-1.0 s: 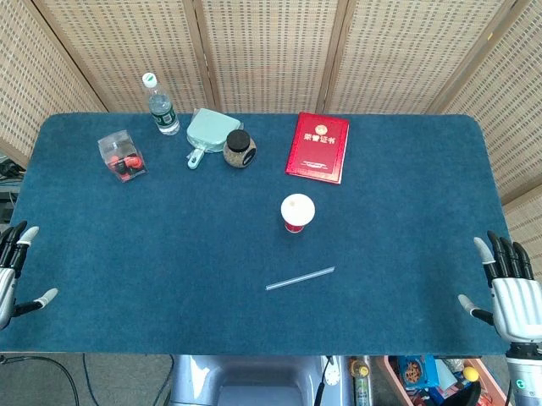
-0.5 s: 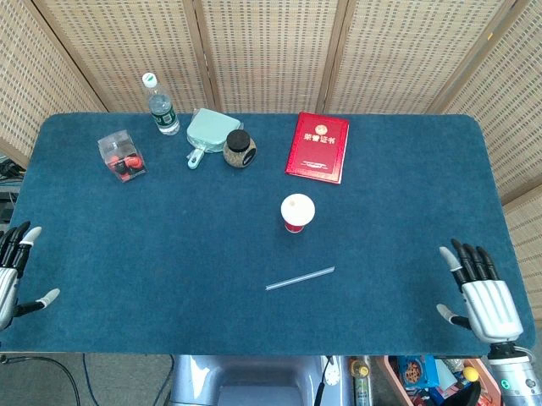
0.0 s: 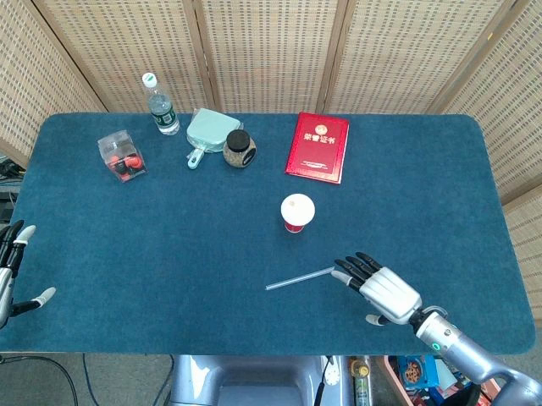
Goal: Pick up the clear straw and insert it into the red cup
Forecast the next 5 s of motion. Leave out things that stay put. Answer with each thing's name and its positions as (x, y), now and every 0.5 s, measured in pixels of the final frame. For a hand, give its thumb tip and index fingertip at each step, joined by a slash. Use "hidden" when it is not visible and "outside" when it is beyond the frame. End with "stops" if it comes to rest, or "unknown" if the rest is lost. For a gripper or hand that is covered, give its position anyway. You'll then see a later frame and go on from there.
clear straw: (300, 278) (300, 278) (300, 278) (300, 278) (300, 278) (301, 279) (303, 279) (301, 278) (300, 274) (314, 243) (320, 201)
right robot hand: (367, 317)/(332, 272) (310, 314)/(279, 283) (290, 303)/(271, 283) (288, 295)/(274, 280) (289, 291)/(278, 280) (289, 290)/(281, 281) (289, 289)/(284, 282) (288, 288)/(284, 282) (288, 284)/(284, 277) (300, 252)/(297, 243) (306, 201)/(305, 192)

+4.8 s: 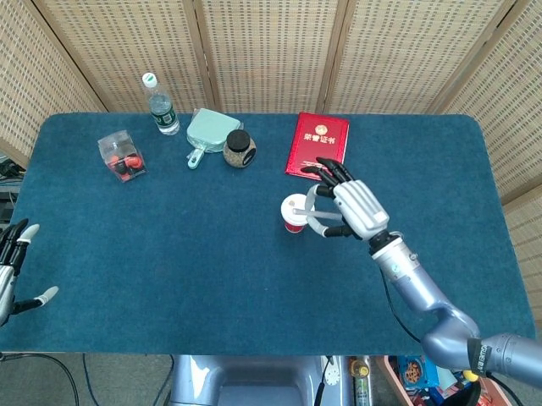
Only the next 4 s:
clear straw: (328, 216) (309, 178) (273, 174) (273, 175) (274, 176) (275, 177) (277, 180) (282, 188) (289, 201)
right robot hand: (309, 219)/(307, 210) (301, 175)/(302, 166) (264, 167)/(268, 159) (264, 168)/(268, 160) (265, 169)/(267, 162) (267, 170)/(270, 163) (267, 174)/(270, 168) (276, 181)/(278, 175) (278, 199)/(281, 179)

